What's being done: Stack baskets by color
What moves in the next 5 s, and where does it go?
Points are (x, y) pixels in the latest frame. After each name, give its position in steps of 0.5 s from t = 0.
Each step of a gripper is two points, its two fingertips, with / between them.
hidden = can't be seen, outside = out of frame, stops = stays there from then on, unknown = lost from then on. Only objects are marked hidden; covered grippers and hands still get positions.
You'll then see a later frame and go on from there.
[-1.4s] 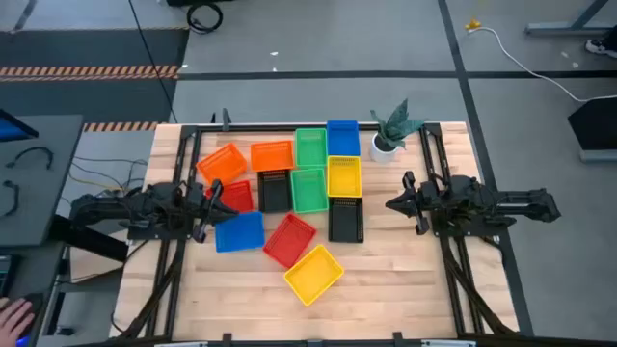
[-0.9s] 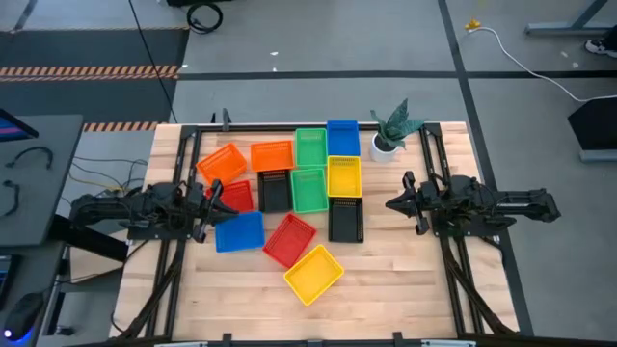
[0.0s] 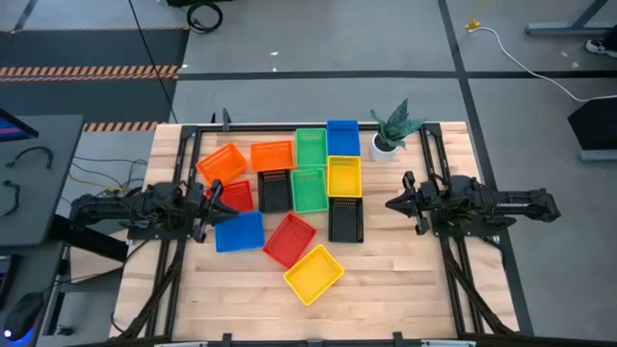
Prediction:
blue plastic basket: (239, 232) (239, 232) (239, 232) (239, 232) (239, 232) (239, 232) (239, 232) (239, 232) (239, 232) (219, 263) (209, 266)
robot's left gripper: (239, 215)/(238, 217) (239, 215)/(238, 216) (239, 203)/(238, 204) (239, 195)/(239, 197) (239, 188)/(239, 189) (262, 198)/(262, 200) (246, 238)/(248, 245) (235, 243)/(241, 257) (234, 249)/(238, 255) (230, 276)/(231, 276) (215, 276)/(216, 276)
robot's right gripper: (386, 205)/(385, 204) (386, 205)/(385, 204) (386, 205)/(385, 204) (386, 205)/(385, 204) (388, 202)/(387, 200) (399, 194)/(398, 192) (392, 207)/(391, 205) (390, 219)/(389, 217) (391, 223)/(390, 221) (393, 227)/(392, 225) (389, 223)/(388, 221)

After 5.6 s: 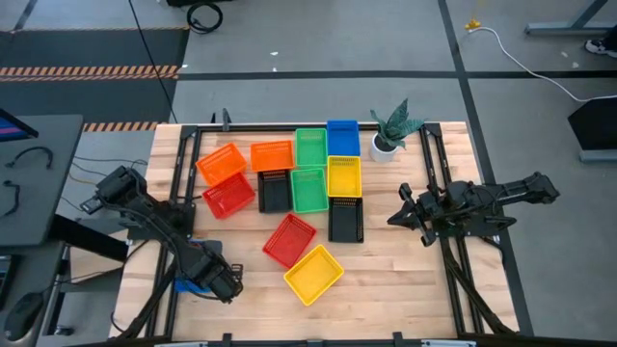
red plastic basket: (289, 240) (289, 240) (289, 240) (289, 240) (290, 240) (281, 245) (257, 258) (233, 271) (233, 266) (237, 268) (234, 271)
robot's left gripper: (211, 278)/(215, 278) (197, 283)/(212, 288) (246, 280)/(252, 289) (279, 271)/(277, 279) (276, 253)/(271, 267) (276, 267)/(276, 268) (251, 304)/(251, 305) (232, 295)/(232, 296) (230, 287)/(230, 288) (243, 293)/(243, 294) (233, 295)/(233, 297)

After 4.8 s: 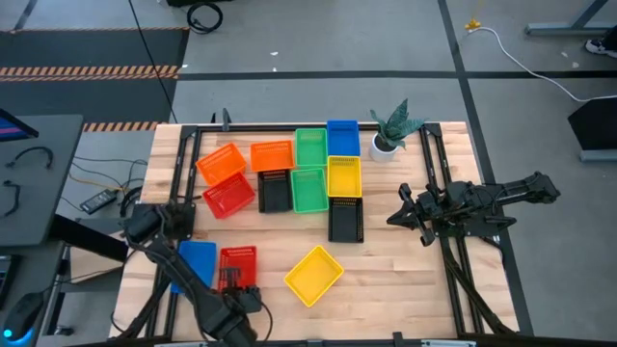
black plastic basket: (275, 191) (275, 191) (275, 191) (275, 191) (275, 191) (275, 191) (278, 201) (276, 233) (270, 257) (266, 267) (269, 265)
robot's left gripper: (236, 297)/(236, 298) (231, 294)/(231, 297) (226, 290)/(227, 299) (238, 272)/(243, 285) (285, 217)/(289, 229) (279, 209)/(280, 222) (283, 218)/(283, 219) (284, 256)/(285, 257) (273, 289)/(273, 290) (269, 293)/(269, 295) (270, 282)/(273, 293)

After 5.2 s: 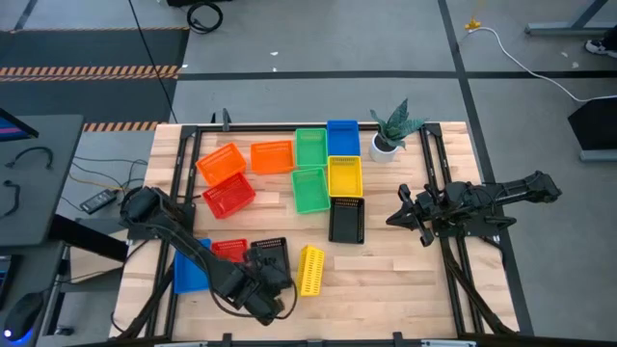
yellow plastic basket: (310, 271) (316, 273) (336, 280) (337, 280) (337, 280) (332, 271) (314, 266) (305, 258) stops
robot's left gripper: (278, 270)/(282, 280) (302, 265)/(302, 267) (325, 281)/(325, 282) (335, 294)/(331, 305) (336, 294)/(333, 308) (337, 295)/(337, 297) (318, 288)/(318, 289) (310, 279)/(310, 281) (297, 281)/(300, 289) (284, 283)/(288, 292) (275, 286)/(279, 294)
robot's right gripper: (386, 223)/(386, 221) (386, 223)/(386, 222) (386, 223)/(385, 221) (386, 221)/(385, 220) (386, 222)/(385, 220) (390, 235)/(389, 234) stops

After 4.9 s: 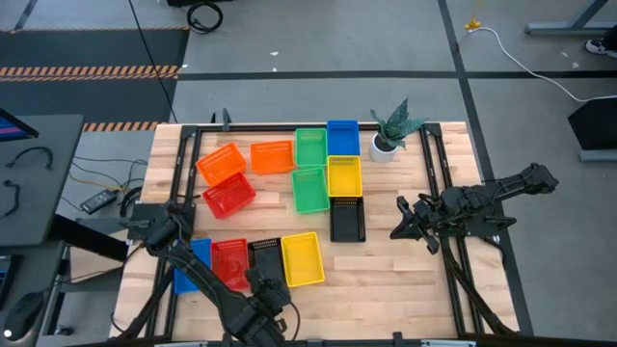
robot's left gripper: (276, 286)/(279, 294) (275, 287)/(277, 296) (269, 282)/(271, 290) (280, 315)/(281, 315) (266, 293)/(266, 294) (247, 308)/(247, 308) (233, 284)/(233, 285) (218, 278)/(218, 278) (208, 281)/(208, 281) (223, 270)/(223, 270) (280, 259)/(280, 259)

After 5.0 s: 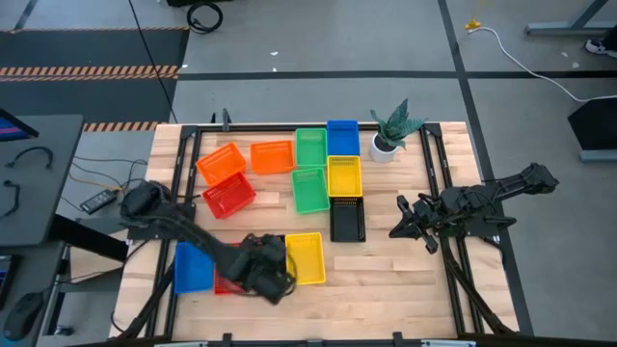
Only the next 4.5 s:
black plastic basket: (347, 220) (347, 220) (347, 220) (347, 220) (347, 220) (347, 220) (347, 220) (347, 220) (347, 220) (367, 217)
robot's left gripper: (280, 259)/(280, 259) (263, 264)/(263, 265) (252, 268)/(252, 268) (264, 267)/(264, 268) (305, 272)/(305, 272) (300, 281)/(300, 281) (296, 278)/(296, 278) (326, 241)/(327, 242) (329, 222)/(329, 222) (345, 222)/(345, 222)

